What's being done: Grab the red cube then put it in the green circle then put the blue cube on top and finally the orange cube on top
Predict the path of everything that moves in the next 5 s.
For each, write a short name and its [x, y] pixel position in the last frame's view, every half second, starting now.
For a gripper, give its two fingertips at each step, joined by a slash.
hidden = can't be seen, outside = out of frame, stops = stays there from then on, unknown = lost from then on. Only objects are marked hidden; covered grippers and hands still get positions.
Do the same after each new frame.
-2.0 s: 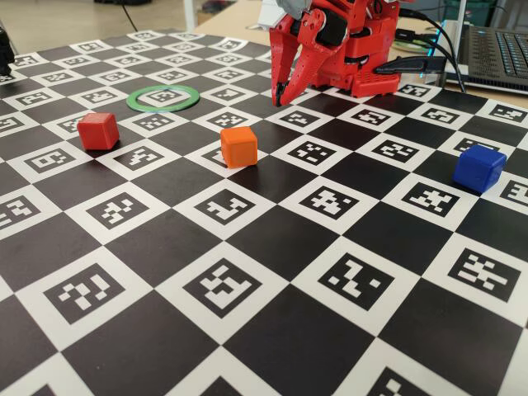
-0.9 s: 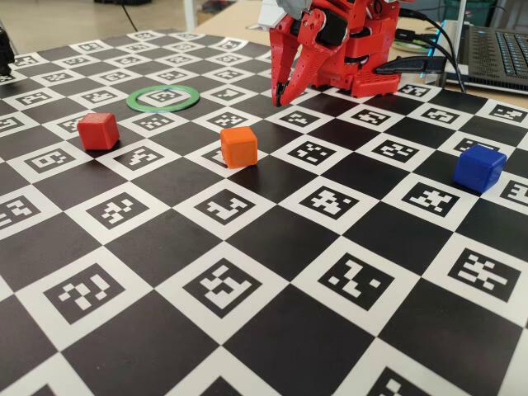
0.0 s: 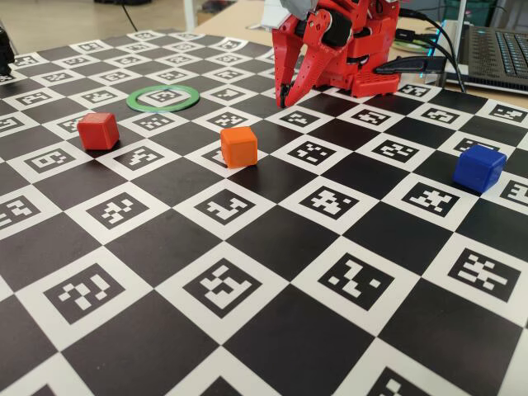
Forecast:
red robot gripper: [286, 106]/[280, 106] [266, 54]/[262, 54] [183, 2]/[187, 2] [95, 48]/[134, 43] [52, 102]/[121, 90] [49, 137]/[123, 120] [51, 145]/[118, 125] [57, 146]/[110, 125] [66, 151]/[108, 128] [76, 155]/[111, 132] [89, 151]/[113, 132]

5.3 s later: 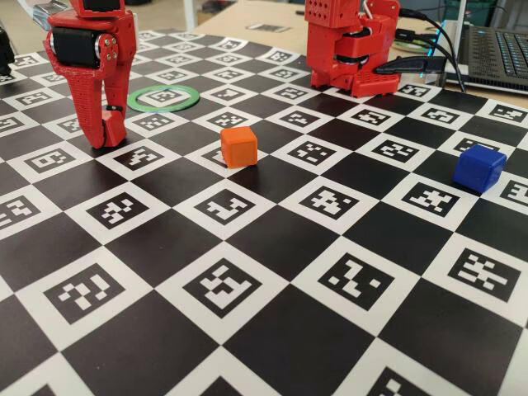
red cube: [106, 129] [105, 18] [140, 25] [160, 50] [163, 72] [160, 79] [159, 80] [163, 85] stops
red robot gripper: [97, 148]/[115, 131] [86, 34]/[120, 21] [122, 38]/[154, 29] [144, 62]/[172, 56] [147, 84]/[174, 77] [145, 91]/[171, 84] [145, 92]/[170, 84] [148, 96]/[175, 87] [147, 99]/[178, 89] [144, 101]/[180, 90] [129, 75]/[172, 68]

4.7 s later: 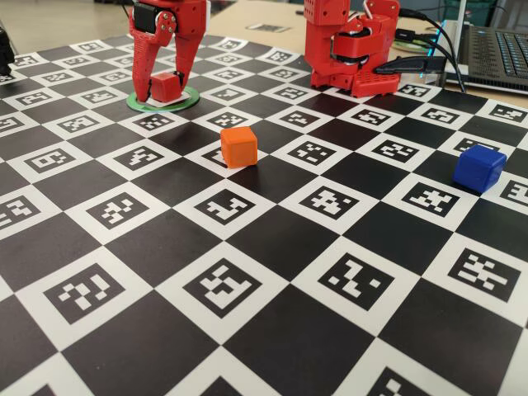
red robot gripper: [143, 102]/[181, 90] [120, 56]/[166, 53] [110, 0]/[152, 12] [298, 13]/[340, 19] [421, 55]/[448, 48] [471, 96]/[497, 85] [474, 145]/[505, 129] [460, 184]/[494, 162] [441, 193]/[490, 167] [432, 193]/[486, 168] [457, 191]/[486, 168]

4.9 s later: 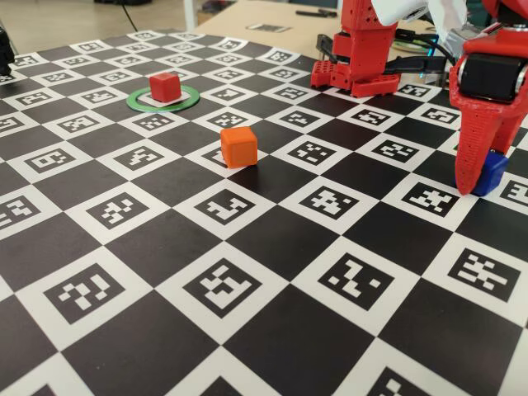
blue cube: [483, 172] [446, 154] [288, 39] [182, 11] [169, 25] [161, 42] [161, 53] [163, 59] [165, 63] stops
red robot gripper: [464, 195]/[493, 172] [429, 177]/[459, 153] [273, 60]/[302, 40] [164, 25]/[194, 13] [153, 40]/[181, 29] [146, 57]/[174, 47] [145, 68]/[174, 58] [148, 73]/[176, 64] [149, 77]/[177, 68] outside outside

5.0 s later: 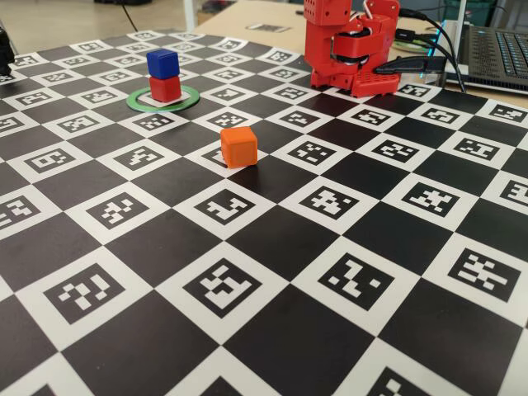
orange cube: [239, 147] [239, 147] [239, 147] [239, 147] [239, 147] [239, 147] [239, 147] [238, 146] [205, 86] [172, 26] [146, 0]
red robot gripper: outside outside outside [198, 145]/[263, 122] [191, 148]/[266, 133] [185, 150]/[269, 144] [185, 155]/[267, 153] [215, 158]/[257, 153] [181, 95]/[223, 90] [147, 33]/[189, 28] [123, 2]/[163, 0]

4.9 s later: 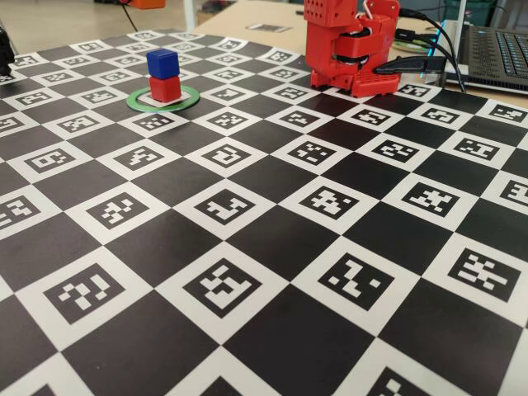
orange cube: [147, 0] [144, 0] [155, 17] [155, 15] [158, 24] [162, 32] [161, 35] [162, 38] stops
red robot gripper: [123, 2]/[163, 0] outside [140, 34]/[171, 24] [137, 26]/[169, 17] [141, 36]/[172, 26] [145, 44]/[175, 34] [145, 47]/[174, 37] [146, 49]/[176, 39] [148, 51]/[177, 41] outside outside

